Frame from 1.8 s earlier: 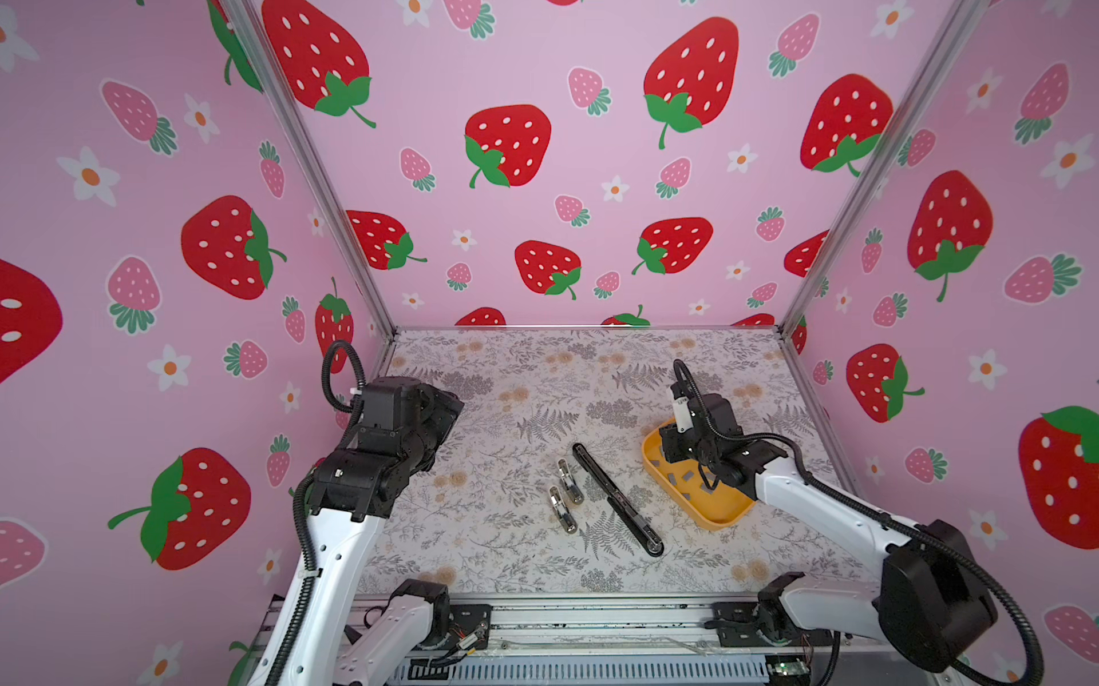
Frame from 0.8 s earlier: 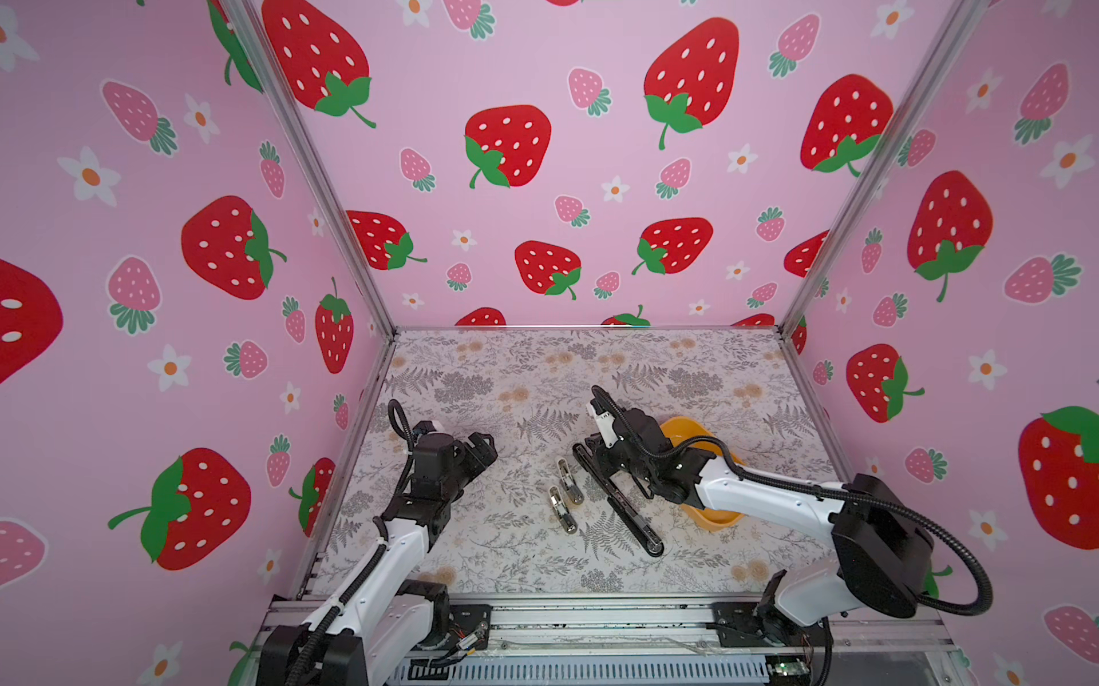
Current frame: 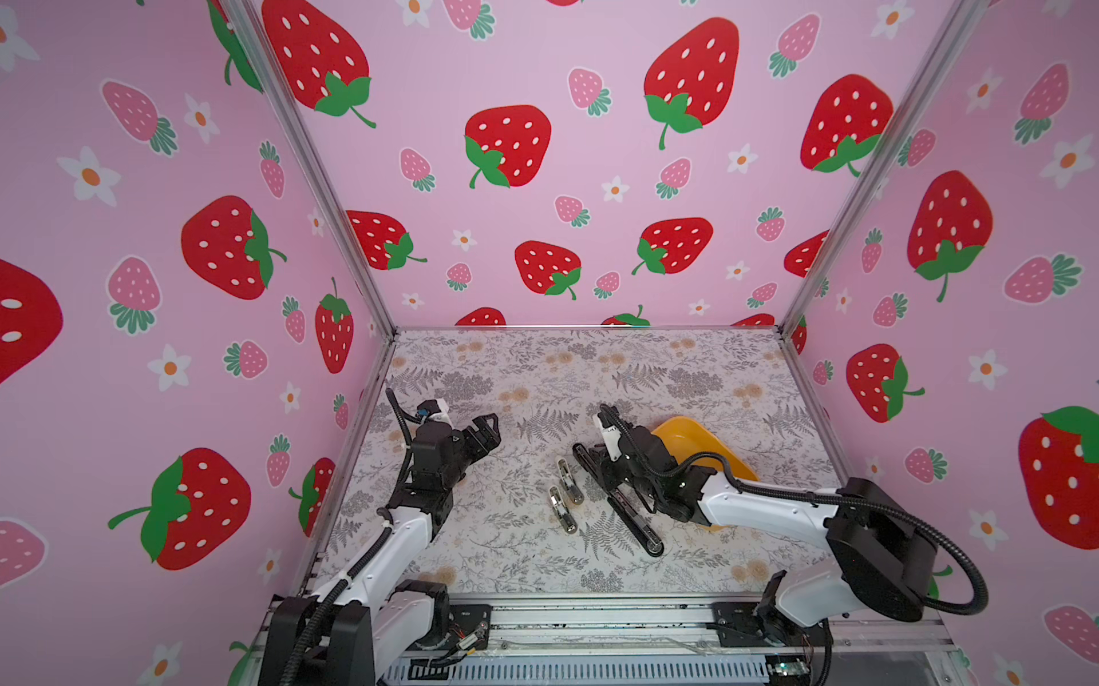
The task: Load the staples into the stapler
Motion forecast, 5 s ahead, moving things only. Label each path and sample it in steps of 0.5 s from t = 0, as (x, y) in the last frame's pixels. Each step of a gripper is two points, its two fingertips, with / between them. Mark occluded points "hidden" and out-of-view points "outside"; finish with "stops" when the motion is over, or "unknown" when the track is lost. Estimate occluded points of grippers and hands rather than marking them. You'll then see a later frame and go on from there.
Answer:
robot's right gripper: (590, 451)/(594, 449) (587, 453)/(591, 451) (579, 473)/(583, 471) (566, 476)/(569, 474) stops

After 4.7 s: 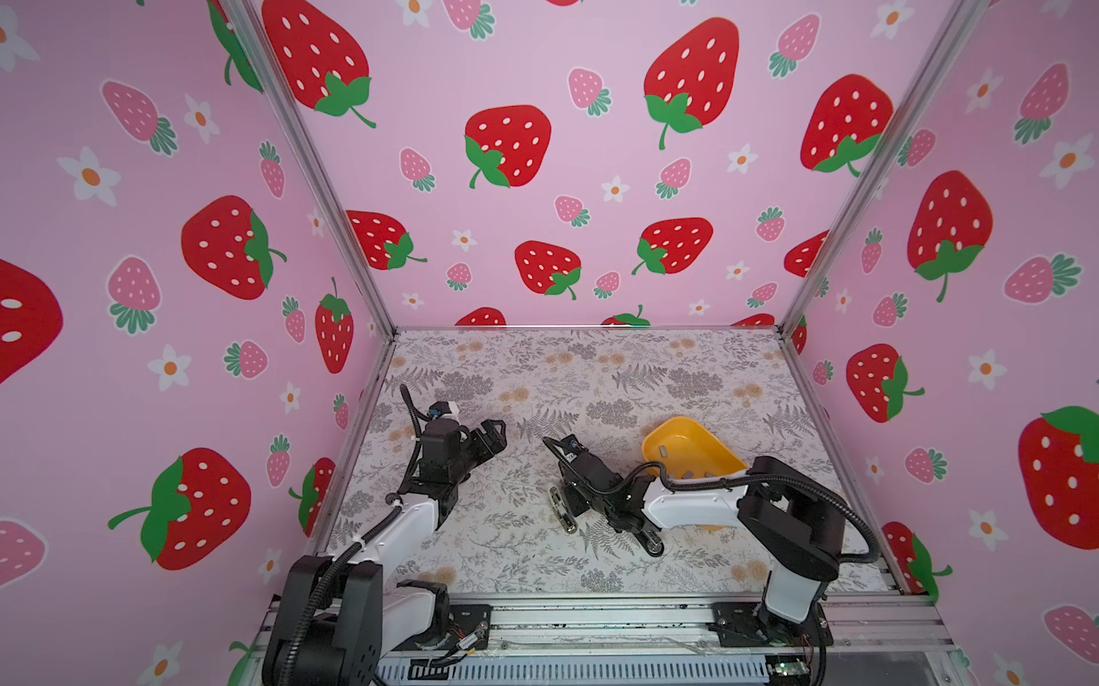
robot's right gripper: (566, 480)/(569, 478) (567, 482)/(570, 480) (567, 482)/(570, 480) (568, 483)/(571, 482) (569, 488)/(572, 486) (569, 495)/(577, 491) (571, 495)/(583, 489) (572, 485)/(583, 481) (575, 490)/(582, 487) (591, 464)/(601, 460) (691, 445)/(704, 446)

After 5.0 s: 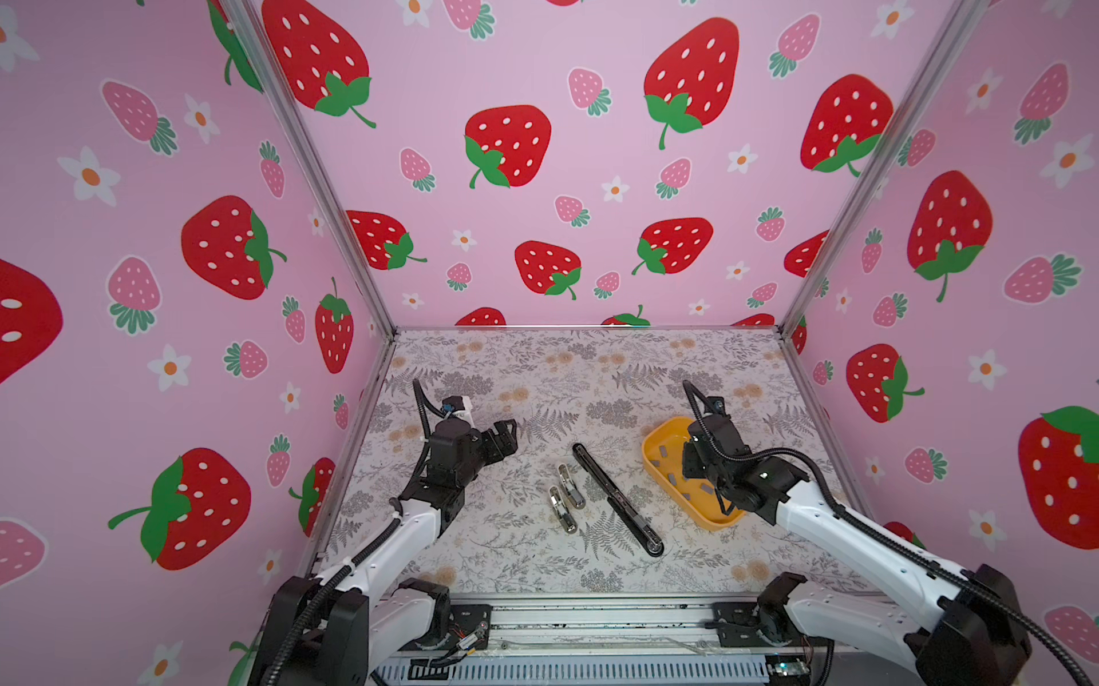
robot's left gripper: (481, 428)/(513, 419) (480, 429)/(515, 421) (480, 428)/(514, 420) (479, 428)/(514, 420) (477, 413)/(510, 397) (485, 395)/(517, 363) (484, 415)/(516, 379) (479, 416)/(508, 377) (458, 438)/(502, 425) (445, 444)/(495, 442) (439, 442)/(490, 441)
robot's right gripper: (691, 445)/(704, 446) (709, 468)/(721, 470) (705, 477)/(724, 481) (703, 474)/(722, 479) (698, 475)/(716, 480) (681, 478)/(694, 480) (676, 471)/(687, 472) (687, 458)/(702, 460) (688, 461)/(706, 462) (684, 468)/(699, 467) (687, 469)/(695, 469)

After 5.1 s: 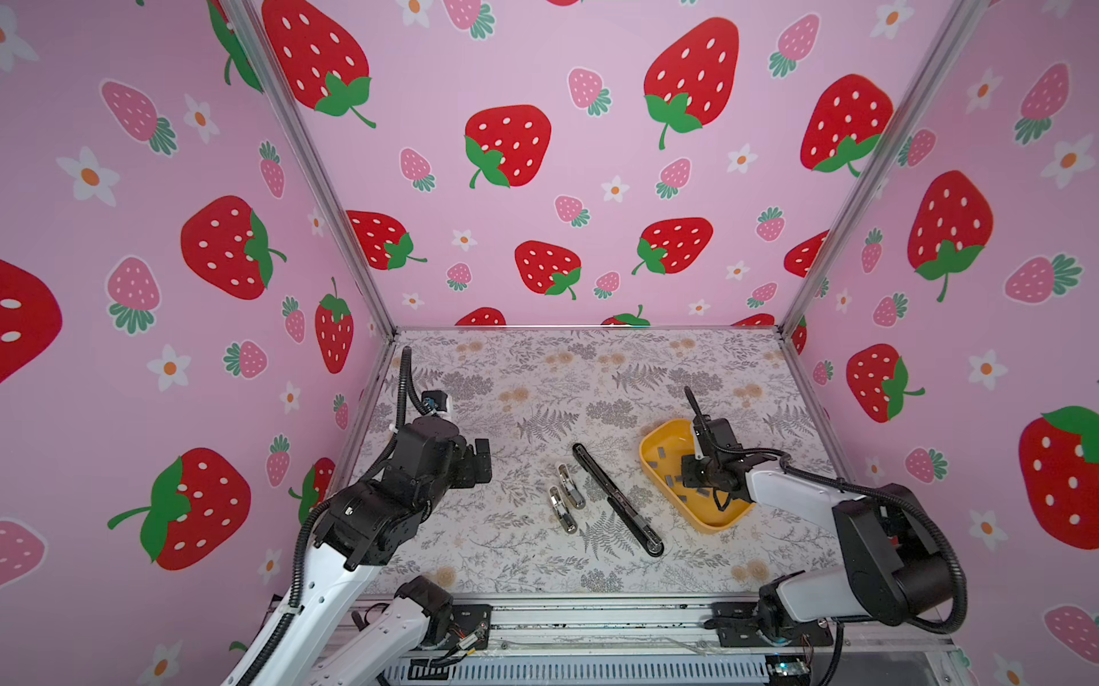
robot's left gripper: (437, 443)/(488, 442) (434, 444)/(486, 442) (439, 443)/(490, 441) (459, 455)/(499, 443) (458, 461)/(492, 446) (472, 465)/(506, 450) (480, 459)/(513, 447) stops
robot's right gripper: (687, 469)/(695, 469) (688, 471)/(698, 471) (691, 471)/(696, 471) (687, 441)/(691, 441) (615, 477)/(619, 475) (567, 515)/(570, 513) stops

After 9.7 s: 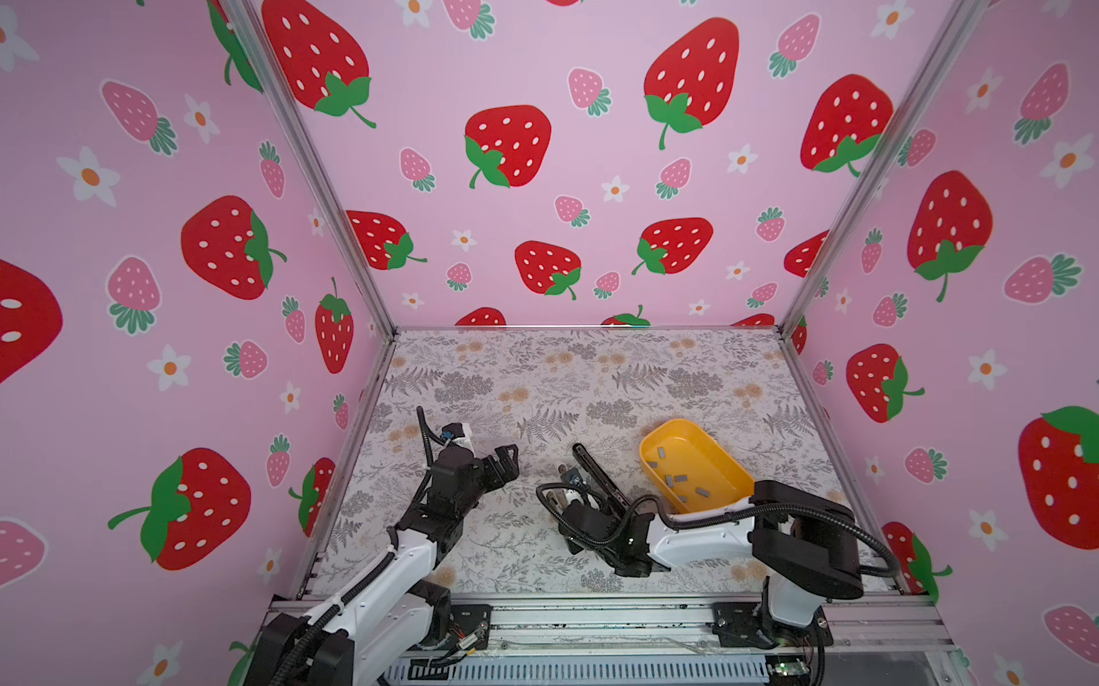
robot's left gripper: (482, 455)/(515, 443) (490, 451)/(518, 444) (496, 453)/(522, 445) (507, 464)/(531, 455) (509, 488)/(531, 478) (529, 497)/(552, 492) (534, 506)/(558, 504) (534, 507)/(558, 507) (536, 508)/(559, 508) stops
robot's right gripper: (564, 512)/(573, 507) (571, 522)/(585, 511) (567, 536)/(582, 522) (562, 533)/(572, 524) (562, 532)/(570, 525) (562, 534)/(570, 526) (561, 536)/(570, 528) (561, 537)/(575, 525) (565, 520)/(575, 512) stops

